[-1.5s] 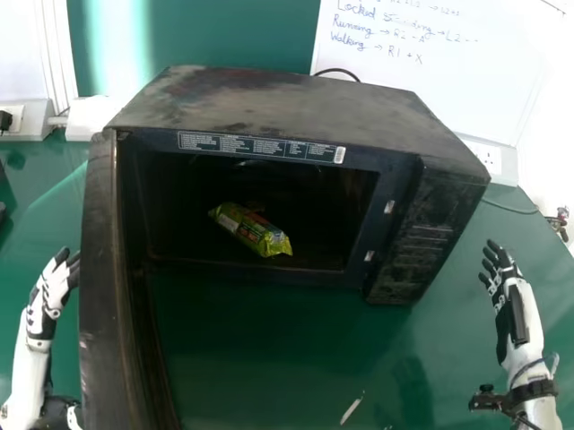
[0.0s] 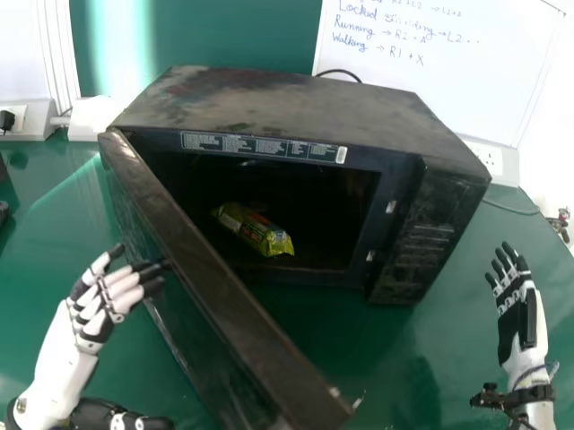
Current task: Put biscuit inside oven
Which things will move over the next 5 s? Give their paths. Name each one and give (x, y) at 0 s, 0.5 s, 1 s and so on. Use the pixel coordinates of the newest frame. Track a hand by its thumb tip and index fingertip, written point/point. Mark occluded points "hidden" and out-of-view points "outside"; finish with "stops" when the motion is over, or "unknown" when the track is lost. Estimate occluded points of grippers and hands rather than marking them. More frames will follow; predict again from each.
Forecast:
black microwave oven door: (208, 310) (227, 299) (246, 288) (255, 275) (263, 261) (267, 248) (269, 240) (269, 232) (266, 224) (263, 218) (261, 216)
left robot hand: (173, 425)/(165, 281) (191, 419)/(192, 279) (209, 414)/(220, 277) (215, 397)/(225, 267) (227, 383)/(237, 262) (240, 371)/(250, 259) (252, 361)/(261, 257) (264, 354)/(273, 254) (279, 348)/(288, 251) (293, 344)/(302, 252) (306, 347)/(317, 259)

